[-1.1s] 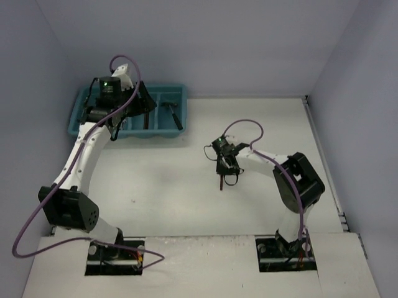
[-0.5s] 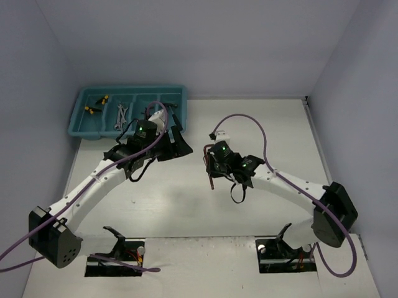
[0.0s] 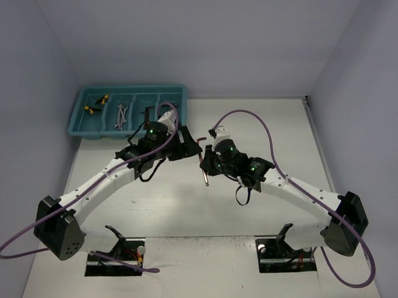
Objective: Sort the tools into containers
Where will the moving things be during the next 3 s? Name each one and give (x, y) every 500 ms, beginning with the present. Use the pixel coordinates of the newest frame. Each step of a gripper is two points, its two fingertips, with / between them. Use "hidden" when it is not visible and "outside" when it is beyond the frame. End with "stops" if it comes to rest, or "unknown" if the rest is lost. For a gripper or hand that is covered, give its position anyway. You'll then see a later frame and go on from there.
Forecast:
brown hex key: (202, 160) (193, 152) (165, 122) (145, 103) (145, 116) stops
robot's left gripper: (189, 153)/(202, 150) (199, 151)/(201, 150) (179, 130)/(182, 130) (146, 99)/(148, 99) (143, 112)/(155, 109) (101, 102)/(124, 100) (74, 168)/(103, 162)
robot's right gripper: (201, 165)/(203, 165) (197, 162)/(199, 161) (187, 156)/(206, 151) (204, 152)/(224, 150) (212, 154)/(233, 153) (240, 135)/(267, 136) (273, 127)/(305, 133)

